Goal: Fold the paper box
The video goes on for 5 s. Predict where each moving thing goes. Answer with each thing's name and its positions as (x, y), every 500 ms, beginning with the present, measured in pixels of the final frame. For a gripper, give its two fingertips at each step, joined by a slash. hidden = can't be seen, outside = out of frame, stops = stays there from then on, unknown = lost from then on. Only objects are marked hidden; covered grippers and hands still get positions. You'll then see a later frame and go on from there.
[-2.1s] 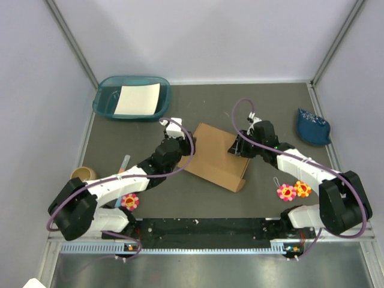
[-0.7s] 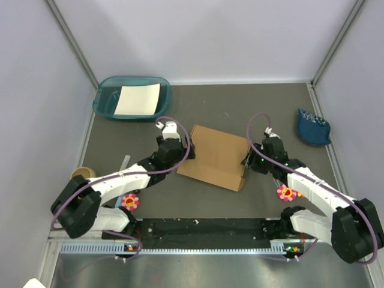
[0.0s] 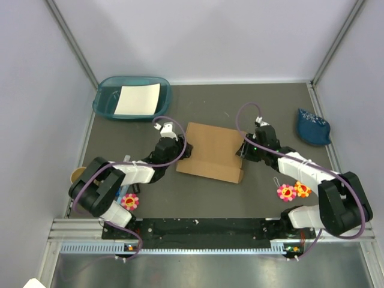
robot's left gripper: (183, 148)/(192, 147) (181, 154)/(188, 152) (173, 153)/(186, 150) (182, 149)/(193, 148) (166, 139)/(178, 135) (171, 150)/(171, 150) (179, 151)/(179, 151) (182, 150)/(182, 150) (182, 154)/(182, 154) (180, 149)/(180, 149) (178, 144)/(178, 144)
robot's right gripper: (238, 153)/(243, 154) (240, 146)/(245, 148) (240, 148)/(246, 150) (239, 150)/(244, 152) (246, 148)/(254, 151) (249, 157)/(249, 157) (246, 154)/(246, 154) (246, 158)/(246, 158) (245, 156)/(245, 156) (248, 154)/(248, 154) (250, 145)/(250, 145)

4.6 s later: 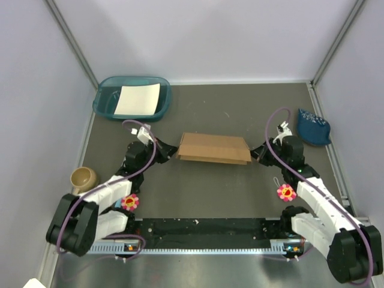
robot's left gripper: (179, 148)/(179, 148) (179, 145)/(179, 145) (179, 151)/(179, 151) (179, 137)/(179, 137) (178, 147)/(178, 147) (168, 149)/(173, 147) (142, 146)/(153, 138) (135, 143)/(147, 136) (137, 142)/(150, 138) (139, 141)/(153, 139) (142, 144)/(158, 145)
robot's right gripper: (248, 152)/(248, 152) (250, 145)/(250, 145) (249, 151)/(249, 151) (248, 144)/(248, 144) (247, 144)/(247, 144) (254, 147)/(257, 148) (262, 132)/(271, 133) (251, 142)/(259, 141) (251, 140)/(259, 139) (251, 137)/(255, 136) (251, 136)/(254, 135)

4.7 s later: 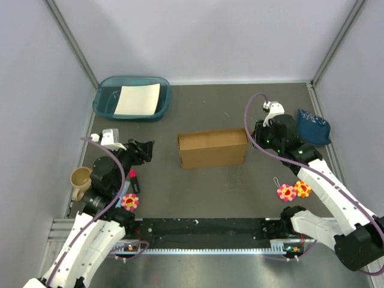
brown cardboard box: (213, 148) (213, 148) (213, 148) (213, 147) (213, 146) (213, 145) (212, 143) (210, 143) (212, 142) (214, 140) (213, 138)
robot's left gripper: (138, 141)/(152, 140) (156, 147)/(169, 149) (166, 142)/(177, 144) (170, 139)/(177, 141) (177, 138)/(177, 138) (175, 137)/(175, 137) (173, 132)/(173, 132) (174, 134)/(174, 134) (175, 132)/(175, 132) (178, 129)/(178, 129) (179, 129)/(179, 129)
robot's right gripper: (251, 137)/(255, 136) (250, 136)/(254, 135) (249, 135)/(253, 135) (248, 135)/(252, 135) (248, 136)/(250, 135) (249, 133)/(249, 133) (247, 133)/(247, 133) (244, 136)/(244, 136) (247, 135)/(247, 135) (250, 131)/(250, 131) (247, 127)/(247, 127)

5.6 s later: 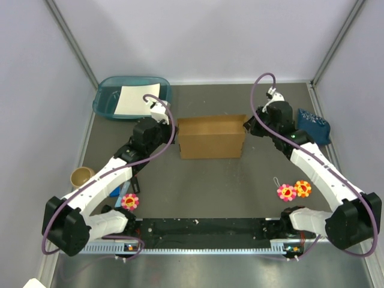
robot's right gripper: (244, 125)/(244, 125) (243, 129)/(243, 129) (242, 131)/(242, 131) (242, 132)/(242, 132) (244, 133)/(244, 133) (245, 133)/(245, 133) (248, 133)/(248, 133) stops

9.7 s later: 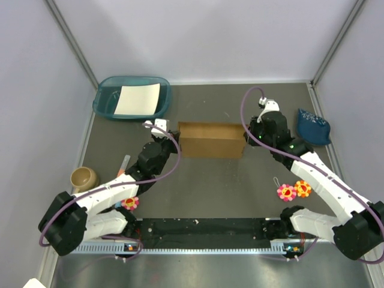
robot's right gripper: (245, 134)/(247, 134) (247, 135)/(250, 135) (251, 134)/(254, 135) (252, 128)/(253, 128) (252, 128)/(252, 128) stops

